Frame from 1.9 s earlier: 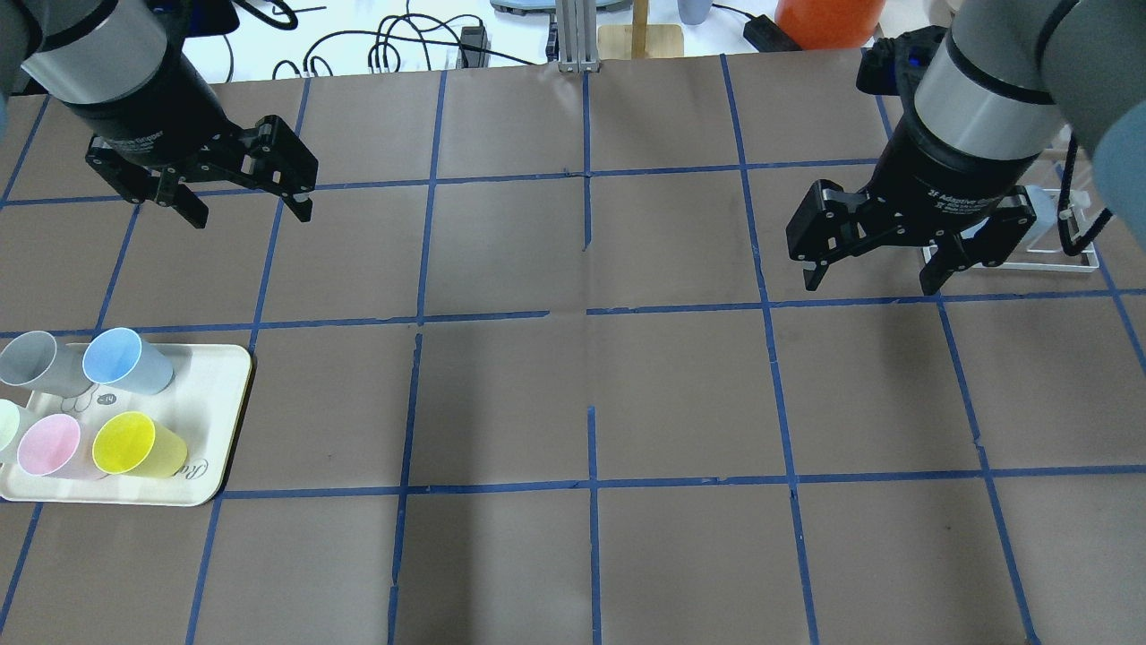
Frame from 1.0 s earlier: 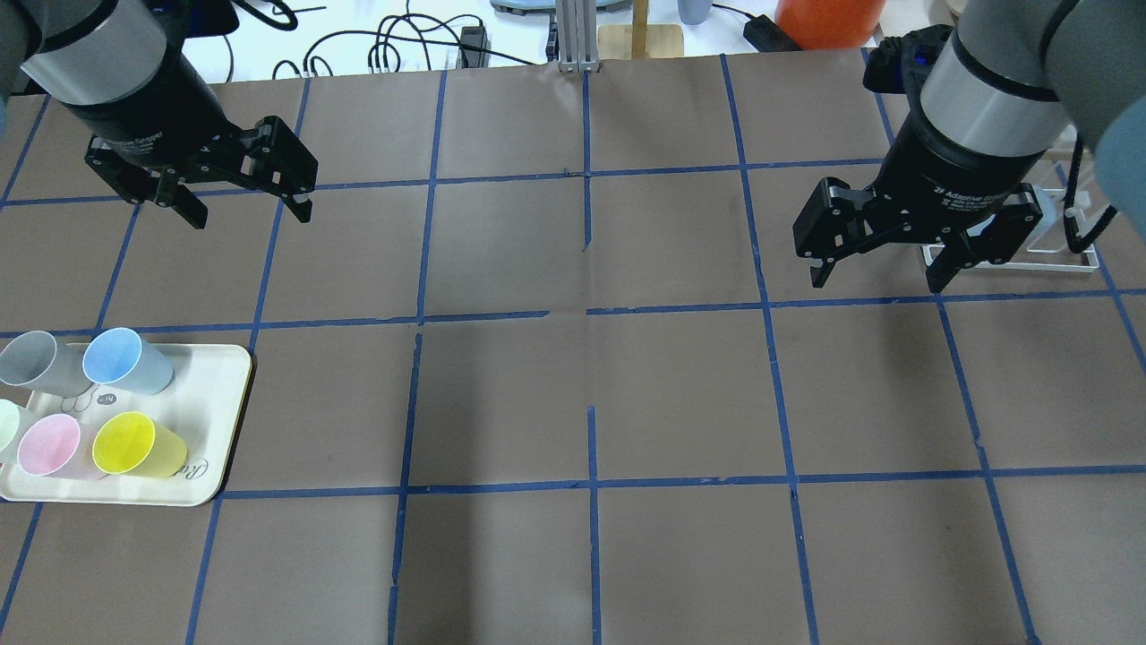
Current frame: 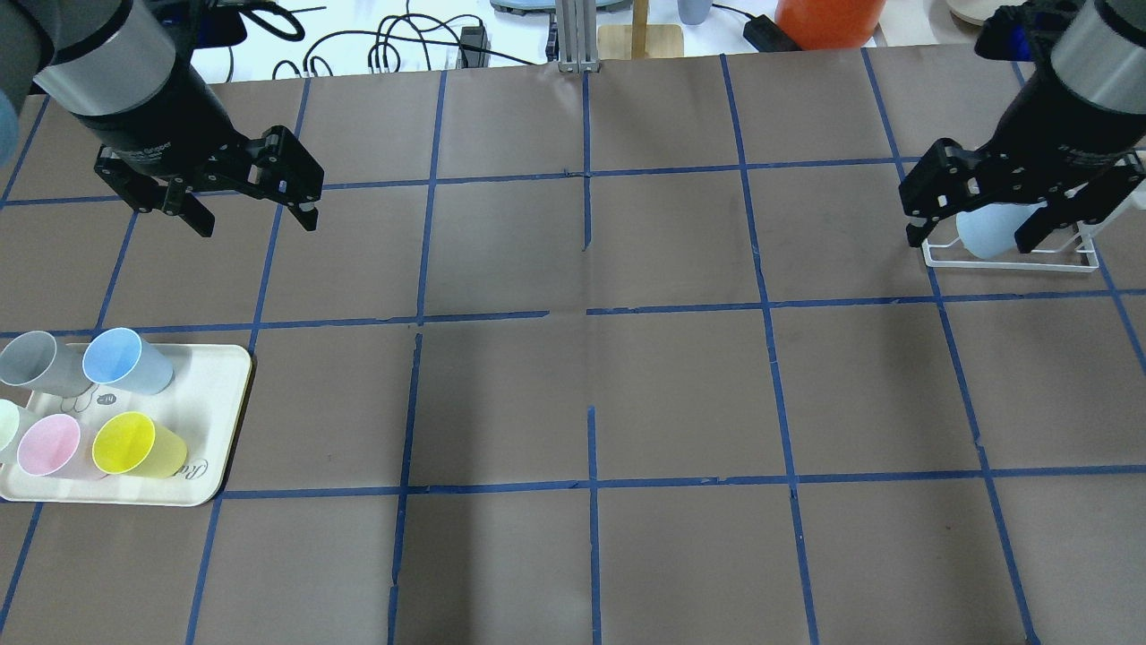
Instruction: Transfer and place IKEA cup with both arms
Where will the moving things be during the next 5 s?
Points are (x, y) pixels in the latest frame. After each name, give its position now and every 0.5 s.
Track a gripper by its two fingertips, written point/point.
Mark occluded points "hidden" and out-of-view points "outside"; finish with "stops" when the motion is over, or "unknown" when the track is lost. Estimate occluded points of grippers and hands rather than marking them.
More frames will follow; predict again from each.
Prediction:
robot's right gripper: (917, 239)/(1017, 244) (1009, 222)/(1101, 217) (1054, 213)/(1137, 204) (1047, 220)/(1125, 218) (1032, 227)/(1106, 228) (1018, 226)/(1089, 228) (1003, 222)/(1072, 229) (998, 223)/(1067, 230) (994, 225)/(1063, 232) (991, 225)/(1059, 232) (997, 228)/(1040, 232)

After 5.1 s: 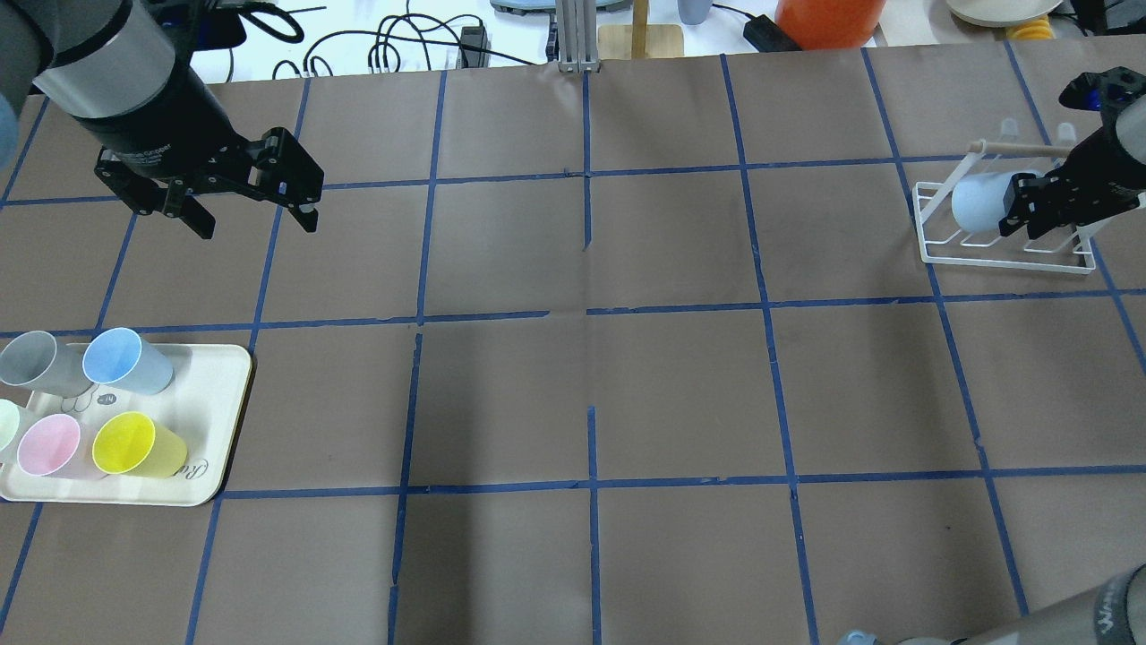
light blue cup: (992, 202) (992, 201) (996, 217) (997, 220) (997, 220) (1001, 219) (1002, 219) (1001, 219) (1001, 217) (1023, 200) (1046, 181)
robot's right gripper: (1003, 229)/(1033, 232) (1014, 225)/(1027, 226) (1000, 218)/(1050, 222) (997, 215)/(1055, 218) (991, 204)/(1047, 208) (992, 197)/(1048, 199) (990, 197)/(1046, 199) (991, 195)/(1039, 197) (993, 192)/(1040, 194) (1012, 175)/(1061, 176) (1036, 154)/(1087, 156)

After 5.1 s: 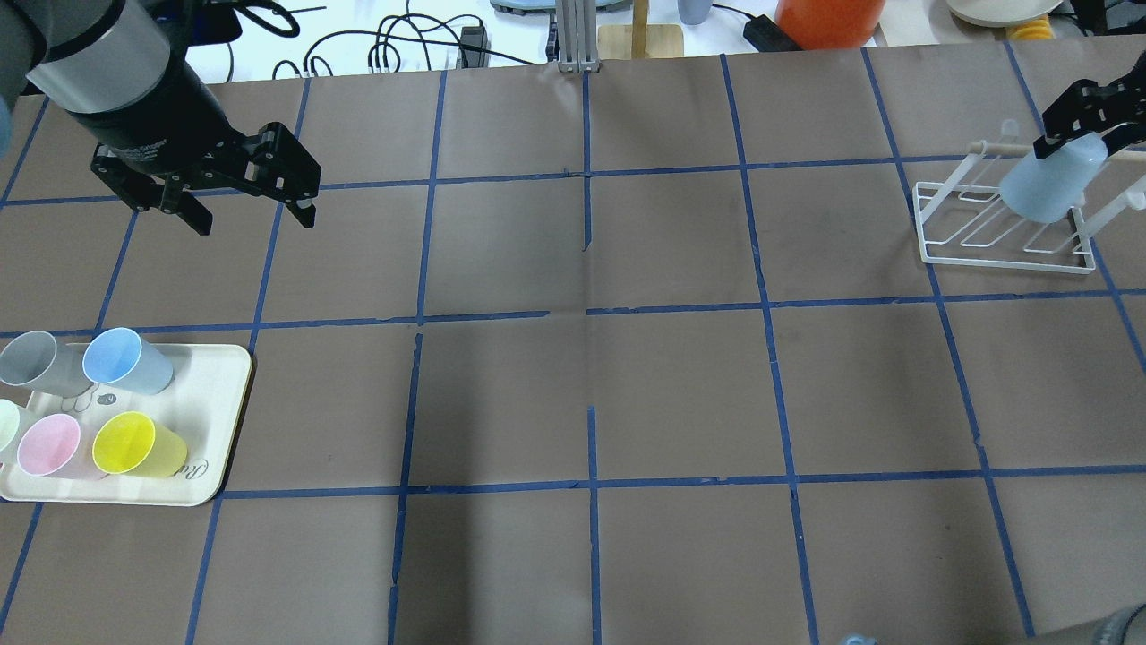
light blue cup: (1051, 177) (1031, 166) (865, 142) (706, 116) (636, 107) (569, 99) (527, 101) (523, 106) (523, 106) (512, 110) (495, 119)
robot's left gripper: (212, 225)/(306, 218) (211, 222)/(305, 215) (218, 215)/(307, 198) (228, 198)/(297, 152) (288, 155)/(319, 75) (363, 124)/(353, 23) (426, 116)/(417, 36) (438, 119)/(438, 67) (444, 135)/(458, 116) (442, 129)/(462, 117) (447, 129)/(470, 120)
robot's right gripper: (1042, 151)/(1094, 152) (1034, 136)/(1091, 137) (859, 107)/(906, 118) (711, 70)/(748, 110) (627, 52)/(646, 118) (593, 38)/(598, 116) (551, 51)/(557, 131) (549, 56)/(556, 135) (549, 55)/(556, 135) (546, 57)/(553, 137) (520, 68)/(530, 150)

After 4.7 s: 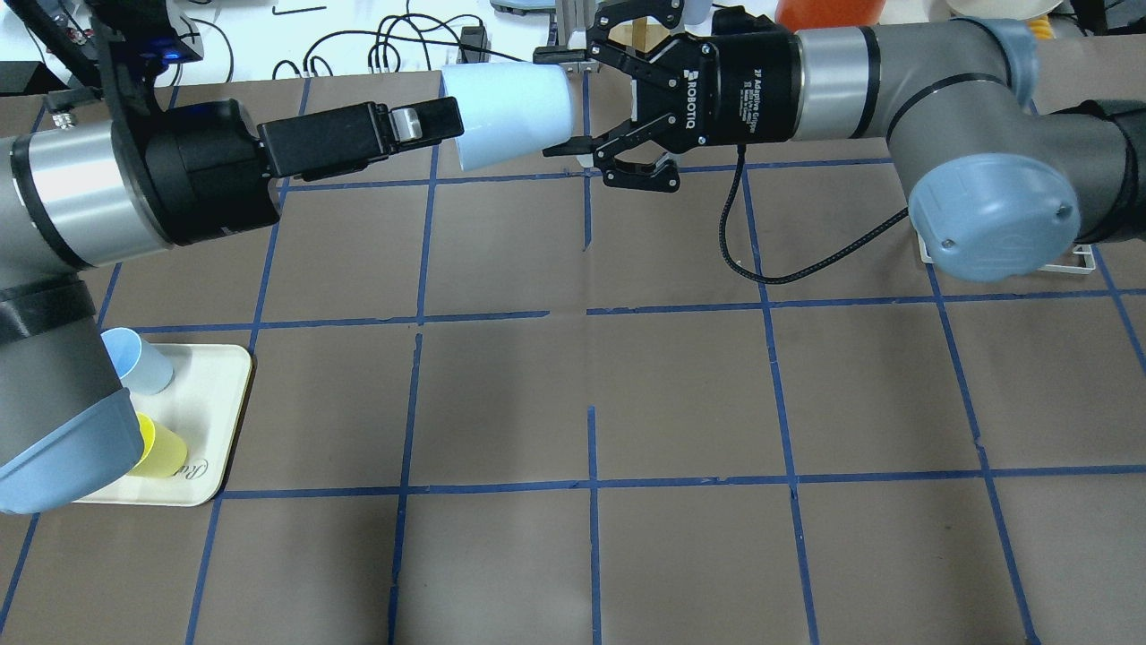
light blue cup: (507, 113) (491, 122) (490, 122) (489, 122) (487, 123) (485, 124) (483, 123) (458, 116) (396, 148) (315, 209) (248, 259)
robot's left gripper: (443, 126)/(463, 116) (450, 130)/(474, 122) (464, 127)/(485, 123) (470, 124)/(487, 122) (481, 122)/(482, 122) (480, 122)/(482, 121) (480, 121)/(482, 121) (457, 102)/(458, 102) (408, 111)/(410, 109) (302, 215)/(305, 214) (195, 278)/(198, 278)
robot's right gripper: (535, 61)/(543, 142) (518, 70)/(528, 151) (517, 71)/(527, 152) (517, 71)/(527, 153) (517, 72)/(527, 153) (519, 67)/(530, 157) (534, 40)/(548, 161) (589, 41)/(604, 154) (666, 65)/(686, 165) (745, 151)/(796, 228) (832, 216)/(915, 273)

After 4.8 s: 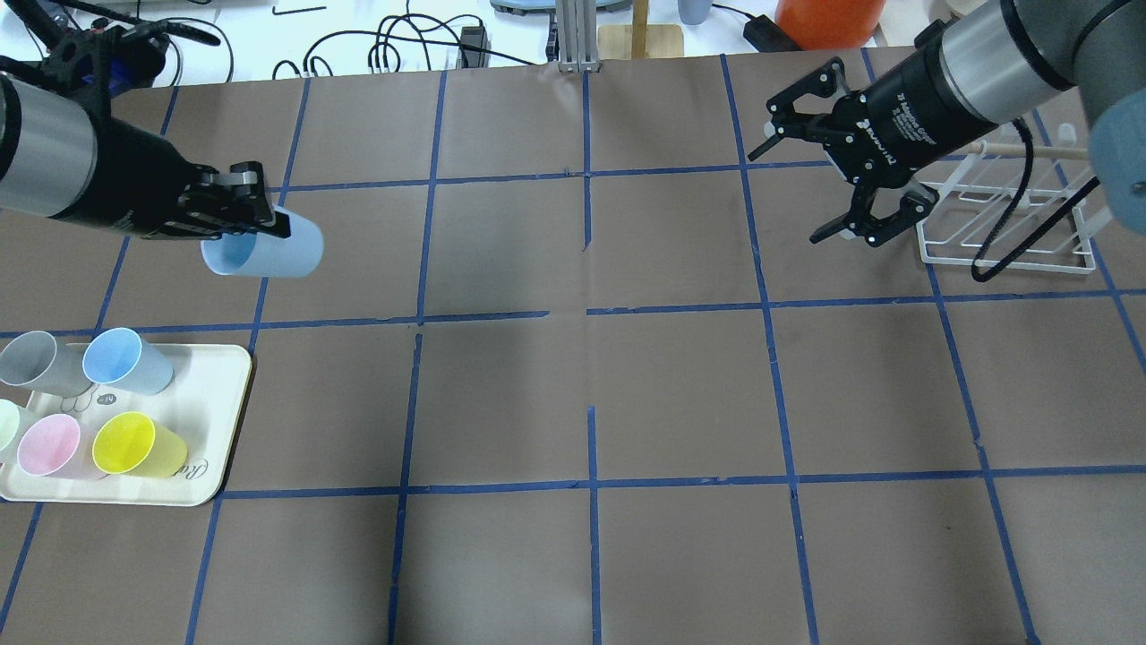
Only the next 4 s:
light blue cup: (261, 244) (222, 289) (182, 334) (171, 361) (186, 370) (201, 378) stops
robot's left gripper: (218, 261)/(221, 260) (183, 291)/(186, 291) (171, 334)/(174, 334) (191, 351)/(193, 351) (204, 365)/(208, 365) (177, 360)/(225, 362) (163, 282)/(230, 283) (260, 205)/(339, 206) (263, 205)/(350, 210)
robot's right gripper: (804, 194)/(876, 258) (840, 253)/(939, 289) (816, 275)/(918, 291) (829, 258)/(931, 276) (842, 252)/(946, 272) (844, 251)/(949, 270) (836, 255)/(941, 272) stops

